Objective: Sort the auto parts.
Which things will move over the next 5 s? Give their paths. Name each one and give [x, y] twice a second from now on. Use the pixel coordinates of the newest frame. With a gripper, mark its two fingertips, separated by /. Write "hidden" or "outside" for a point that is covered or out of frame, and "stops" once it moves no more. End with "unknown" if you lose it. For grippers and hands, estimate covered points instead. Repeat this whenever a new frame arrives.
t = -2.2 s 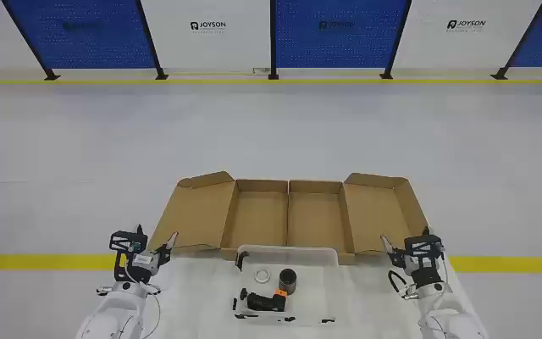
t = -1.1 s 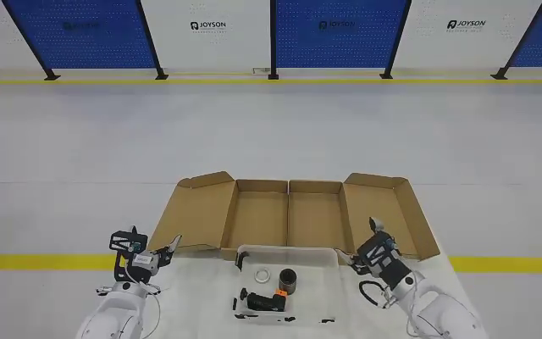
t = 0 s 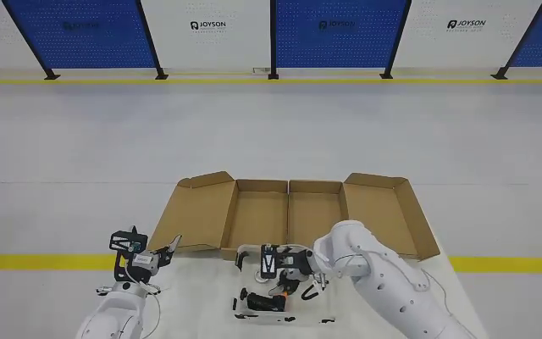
metal cylindrical sleeve: [287, 281] [287, 281] [287, 281] [287, 281] [286, 278] [288, 272] [300, 251] [310, 226] [307, 230] [299, 236] [299, 242]
right gripper: [268, 293]/[274, 253] [277, 287]/[283, 254] [281, 282]/[287, 256] [280, 285]/[286, 265] [280, 284]/[285, 269] [283, 280]/[287, 263] [298, 259]/[302, 241] [307, 228]/[314, 215] [301, 227]/[312, 213] [295, 229]/[312, 206] [288, 263]/[301, 223]

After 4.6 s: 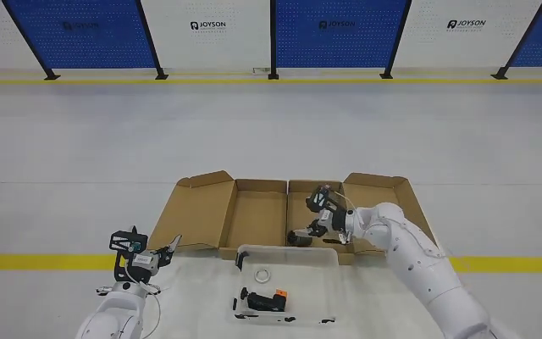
black part with orange cap: [265, 301] [265, 301] [265, 301] [265, 301] [265, 301] [265, 301] [264, 296] [263, 289] [265, 288] [262, 269] [255, 236]
right gripper: [293, 232]/[308, 201] [287, 271]/[299, 228] [283, 290]/[290, 242] [278, 298]/[283, 257] [274, 307]/[277, 271] [273, 307]/[276, 285] [273, 302]/[274, 285] [272, 297]/[273, 282] [275, 296]/[275, 280] [272, 278]/[274, 262] [263, 247]/[268, 231]

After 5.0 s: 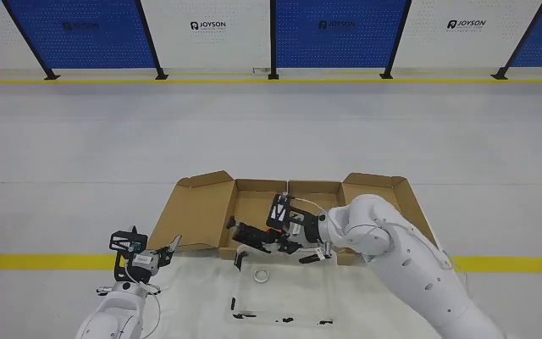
black part with orange cap: [255, 236] [258, 223] [261, 211] [264, 206] [266, 213] [266, 220] [267, 228] [267, 233] stops
right gripper: [263, 247]/[268, 231] [264, 233]/[271, 219] [266, 219]/[274, 208] [268, 214]/[277, 204] [270, 220]/[279, 210] [266, 230]/[275, 212] [261, 240]/[271, 214] [259, 248]/[269, 214] [261, 252]/[269, 213] [262, 254]/[270, 216] [268, 268]/[272, 231]

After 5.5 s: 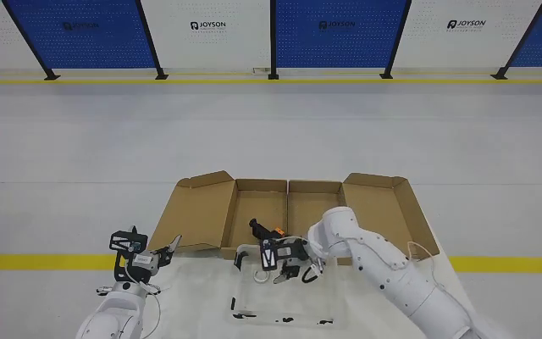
white ring: [261, 275] [261, 275] [261, 275] [261, 275] [261, 275] [261, 275] [260, 276] [260, 277] [259, 279] [253, 293] [246, 307]
right gripper: [274, 282]/[274, 246] [272, 285]/[271, 250] [265, 284]/[264, 251] [262, 283]/[261, 253] [263, 287]/[260, 256] [264, 290]/[259, 260] [264, 291]/[259, 263] [264, 291]/[259, 266] [263, 291]/[259, 269] [259, 286]/[256, 270] [255, 281]/[253, 270]

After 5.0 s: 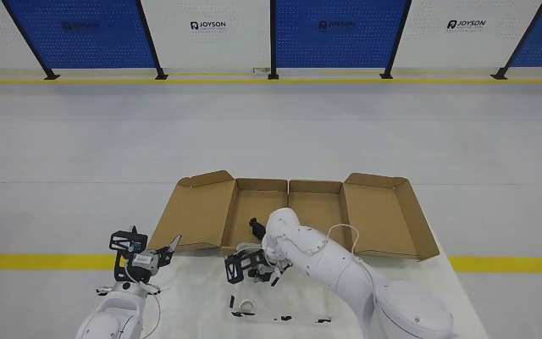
left gripper: [135, 225]/[180, 235] [135, 225]/[180, 235] [135, 225]/[180, 235] [135, 225]/[180, 235] [135, 225]/[180, 235] [135, 225]/[180, 235] [135, 225]/[180, 235] [135, 225]/[180, 235] [143, 225]/[190, 240] [188, 255]/[227, 286] [208, 251]/[244, 284]
right gripper: [255, 281]/[253, 270] [257, 281]/[253, 263] [258, 281]/[253, 255] [258, 284]/[252, 257] [267, 303]/[246, 267] [272, 303]/[254, 264] [286, 308]/[270, 264] [325, 325]/[311, 275] stops

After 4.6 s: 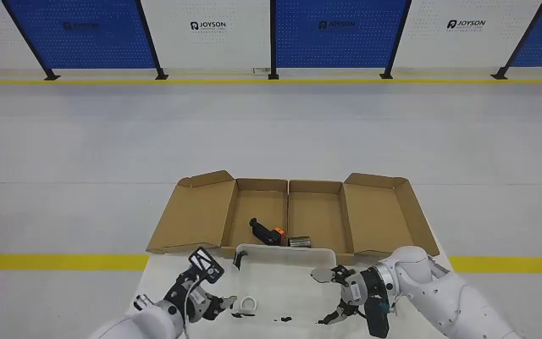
left gripper: [198, 262]/[236, 297] [211, 249]/[246, 281] [229, 245]/[252, 281] [244, 257]/[253, 298] [243, 270]/[253, 305] [241, 279]/[250, 311] [241, 282]/[248, 314] [242, 286]/[248, 315] [242, 291]/[247, 314] [243, 296]/[247, 313] [246, 295]/[250, 309]

